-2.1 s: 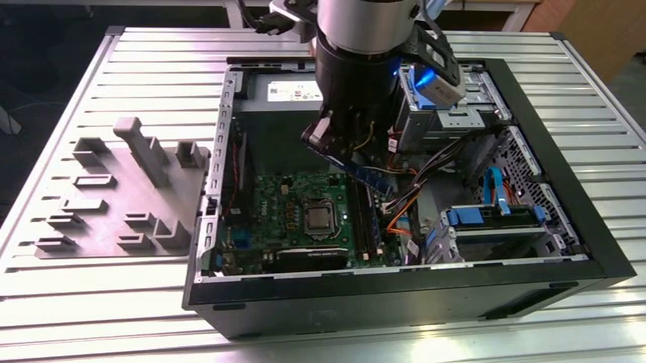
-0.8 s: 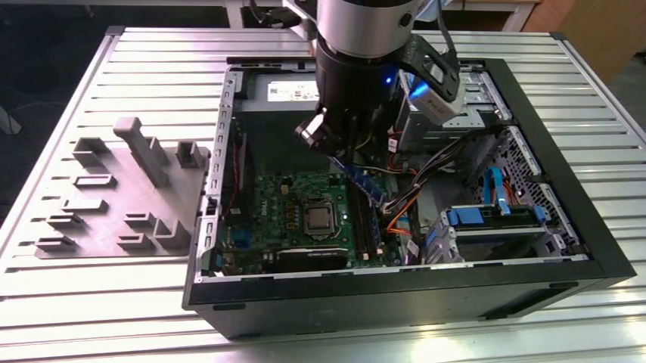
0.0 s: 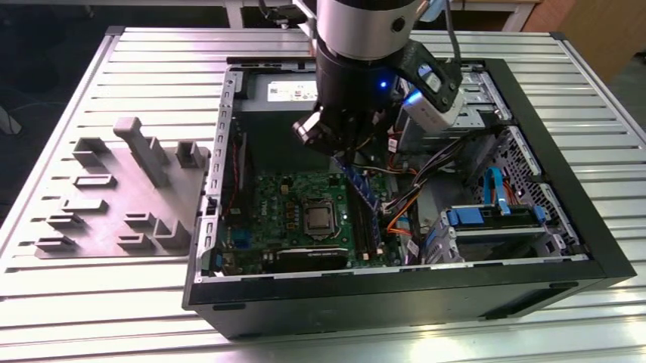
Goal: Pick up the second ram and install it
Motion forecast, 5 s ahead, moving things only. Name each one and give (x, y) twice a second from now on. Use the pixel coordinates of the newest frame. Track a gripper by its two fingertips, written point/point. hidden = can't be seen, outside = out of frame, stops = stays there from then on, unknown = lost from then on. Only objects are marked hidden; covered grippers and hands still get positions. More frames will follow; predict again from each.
blue RAM stick: (348, 169) (348, 170) (348, 171) (348, 172) (349, 173) (349, 175) (350, 177) (352, 180) (354, 183) (356, 186) (357, 188)
gripper: (339, 169)/(338, 170) (340, 170)/(339, 170) (341, 171)/(340, 171) (341, 172)/(340, 172) (342, 173)/(341, 173) (342, 173)/(341, 174) (343, 175)/(342, 175) (345, 177)/(344, 177) (349, 178)/(348, 178) (349, 181)/(348, 181) (351, 183)/(350, 183)

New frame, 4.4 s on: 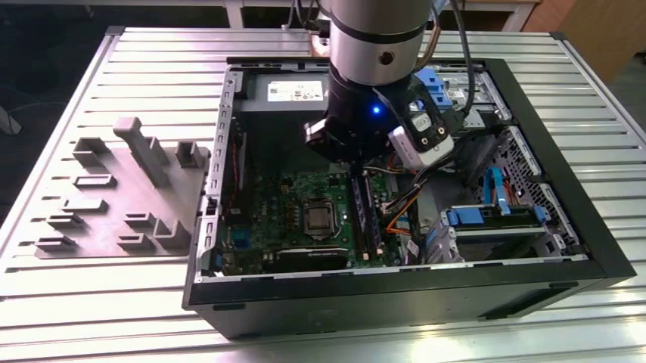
blue RAM stick: (356, 186) (357, 187) (358, 189) (359, 191) (359, 193) (361, 196) (362, 198) (363, 202) (363, 205) stops
gripper: (349, 181)/(348, 181) (351, 183)/(350, 183) (350, 186)/(349, 186) (350, 186)/(349, 187) (350, 188)/(349, 188) (353, 191)/(352, 191) (355, 193)/(354, 193) (354, 196)/(353, 196) (355, 199)/(354, 199) stops

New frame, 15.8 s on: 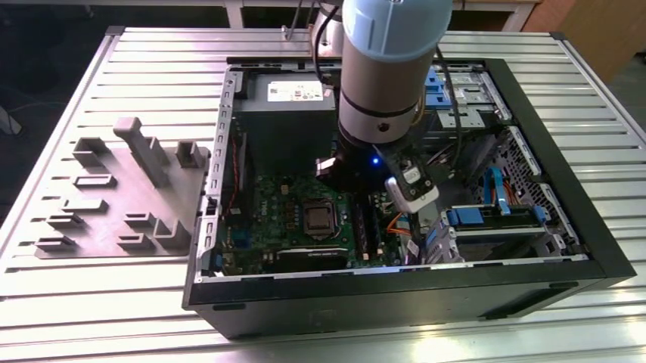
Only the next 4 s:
gripper: (356, 208)/(351, 208) (358, 201)/(352, 201) (359, 198)/(353, 199) stops

